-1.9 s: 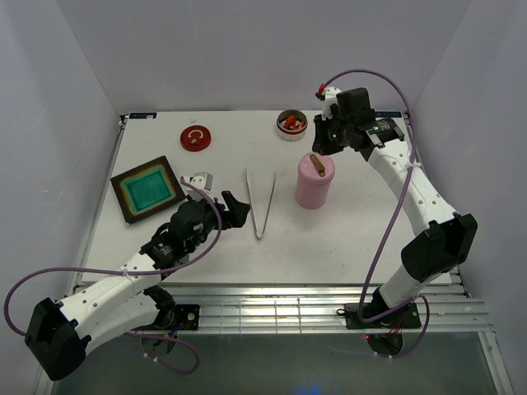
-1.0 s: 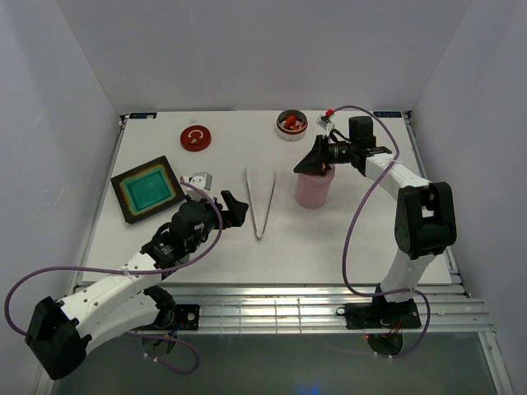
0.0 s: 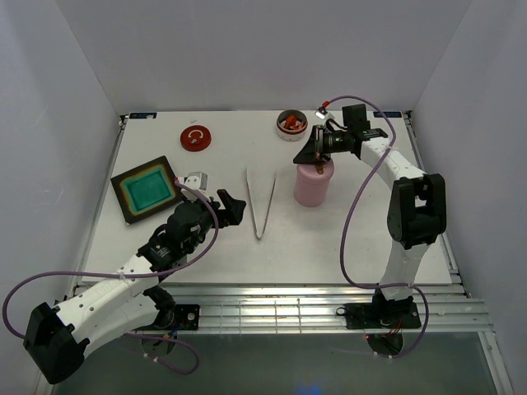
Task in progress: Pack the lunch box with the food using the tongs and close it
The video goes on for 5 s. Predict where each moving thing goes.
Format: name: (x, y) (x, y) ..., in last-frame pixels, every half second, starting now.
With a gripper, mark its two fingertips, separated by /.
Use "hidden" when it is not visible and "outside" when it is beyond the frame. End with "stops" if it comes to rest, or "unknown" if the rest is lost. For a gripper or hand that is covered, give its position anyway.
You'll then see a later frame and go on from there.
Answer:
pink lunch canister with brown handle: (314, 179) (313, 179) (312, 178) (311, 178) (311, 178) (311, 178) (310, 178) (310, 179) (315, 183) (323, 188) (329, 192)
robot's right gripper: (294, 161)/(294, 161) (291, 160)/(292, 160) (293, 156)/(293, 156) (293, 172)/(293, 172) (295, 140)/(295, 140) (290, 163)/(290, 163) (292, 154)/(292, 154) (292, 166)/(292, 166) (298, 168)/(298, 168) (309, 176)/(309, 176) (315, 177)/(315, 177)

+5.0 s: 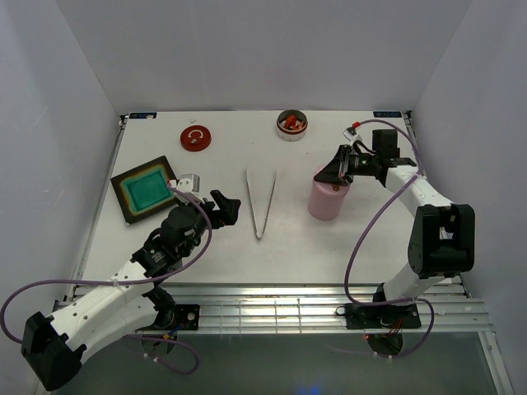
robot's left gripper: (215, 202)/(239, 200) (215, 202)/(239, 201) (215, 202)/(239, 201) (216, 202)/(239, 201) (217, 203)/(240, 202) (217, 203)/(241, 202) (218, 202)/(242, 201) (252, 157)/(277, 155) (263, 116)/(285, 115) (273, 108)/(293, 110) (269, 135)/(286, 137)
robot's right gripper: (315, 177)/(316, 177) (317, 175)/(317, 175) (317, 174)/(318, 174) (336, 150)/(336, 150) (336, 170)/(336, 170) (332, 168)/(332, 168) (332, 159)/(333, 159) (326, 182)/(345, 182) (331, 206)/(350, 202) (331, 210)/(349, 205) (330, 211)/(349, 206)

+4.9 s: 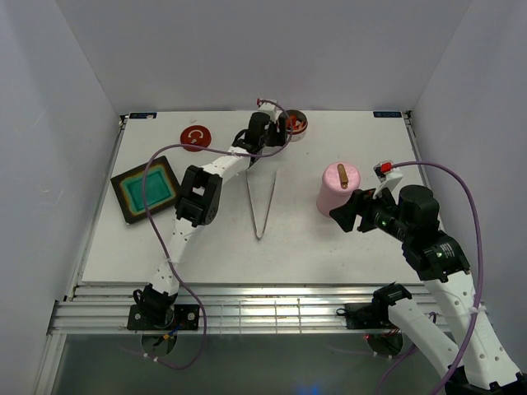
round steel bowl with food: (291, 125) (291, 125) (291, 125) (291, 125) (291, 126) (292, 129) (292, 137) (290, 146) (294, 163) (292, 190) (289, 206)
robot's left gripper: (269, 133)/(287, 135) (266, 134)/(283, 136) (213, 88)/(241, 88) (218, 185)/(237, 183) (220, 196)/(237, 196) (216, 192)/(232, 195) (214, 191)/(230, 194) (209, 193)/(225, 196) (201, 194)/(217, 197) (187, 192)/(203, 195) (199, 190)/(217, 190)
robot's right gripper: (331, 211)/(349, 206) (330, 199)/(349, 196) (304, 94)/(322, 91) (284, 128)/(300, 124) (280, 125)/(295, 120) (279, 132)/(294, 127) (278, 139)/(284, 135) (279, 150)/(280, 150) (278, 154)/(279, 154) (273, 200)/(274, 200) (275, 213)/(276, 213)

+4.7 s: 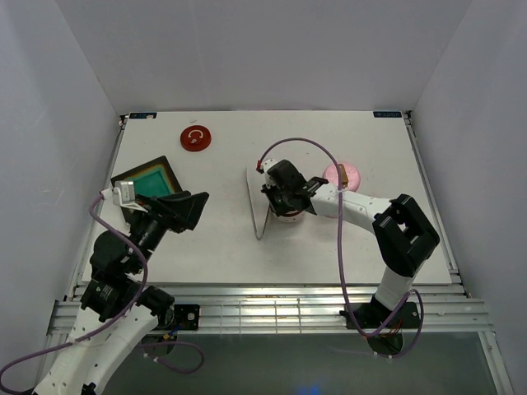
round dark red lid: (195, 138) (195, 138) (195, 138) (195, 138) (195, 138) (199, 137) (201, 136) (202, 136) (202, 136) (202, 136) (205, 144)
robot's left gripper: (190, 190)/(207, 192) (204, 179)/(225, 176) (201, 132)/(222, 127) (182, 143)/(196, 140) (174, 139)/(185, 134) (174, 147)/(184, 142) (177, 146)/(187, 140) (178, 146)/(189, 139) (182, 145)/(192, 139) (189, 149)/(197, 144) (192, 157)/(201, 152)
robot's right gripper: (273, 208)/(274, 208) (273, 215)/(282, 210) (278, 201)/(292, 193) (298, 218)/(310, 208) (302, 225)/(315, 214) (303, 228)/(315, 217) (303, 228)/(315, 217) (303, 228)/(315, 217) (303, 229)/(315, 218) stops

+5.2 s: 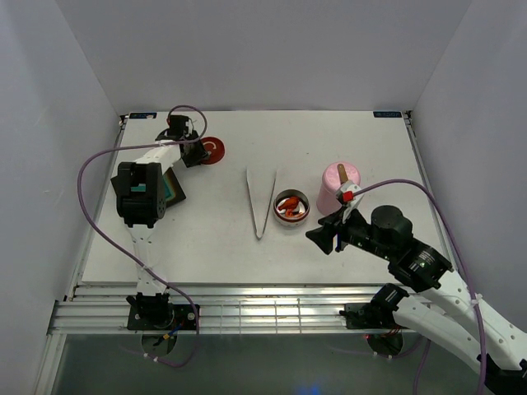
round dark red lid: (209, 151) (223, 165) (226, 168) (226, 167) (227, 171) (223, 185) (224, 171) (267, 185) (288, 198) (293, 204) (291, 203)
robot's left gripper: (200, 163)/(209, 158) (209, 178)/(220, 174) (207, 176)/(217, 171) (210, 175)/(214, 173) (214, 174)/(214, 173) (208, 189)/(209, 189) (208, 176)/(209, 175) (253, 185)/(254, 185) (277, 196)/(278, 196) stops
robot's right gripper: (306, 233)/(317, 221) (311, 238)/(321, 226) (312, 240)/(323, 229) (311, 241)/(322, 230) (308, 241)/(318, 230) (266, 182)/(282, 173) (262, 181)/(279, 173) (313, 185)/(333, 178) (323, 198)/(343, 191) (322, 203)/(343, 195) (319, 203)/(339, 195)

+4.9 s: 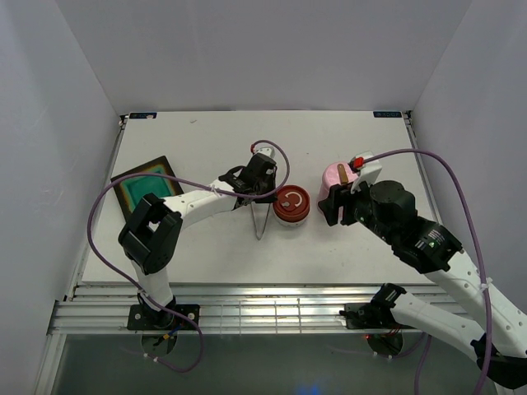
robot's left gripper: (274, 197)/(277, 197) (273, 197)/(281, 197) (241, 179)/(266, 178) (224, 212)/(248, 214) (217, 209)/(240, 211) (247, 203)/(266, 204) (274, 198)/(274, 198) (283, 203)/(283, 203) (282, 202)/(282, 202) (282, 203)/(282, 203) (279, 197)/(279, 197)
robot's right gripper: (319, 202)/(340, 195) (317, 202)/(334, 195) (295, 197)/(295, 197) (283, 200)/(283, 200) (278, 186)/(278, 186) (292, 200)/(292, 200) (296, 191)/(296, 191) (301, 208)/(301, 208) (303, 200)/(304, 200) (306, 206)/(306, 206) (304, 212)/(305, 212)

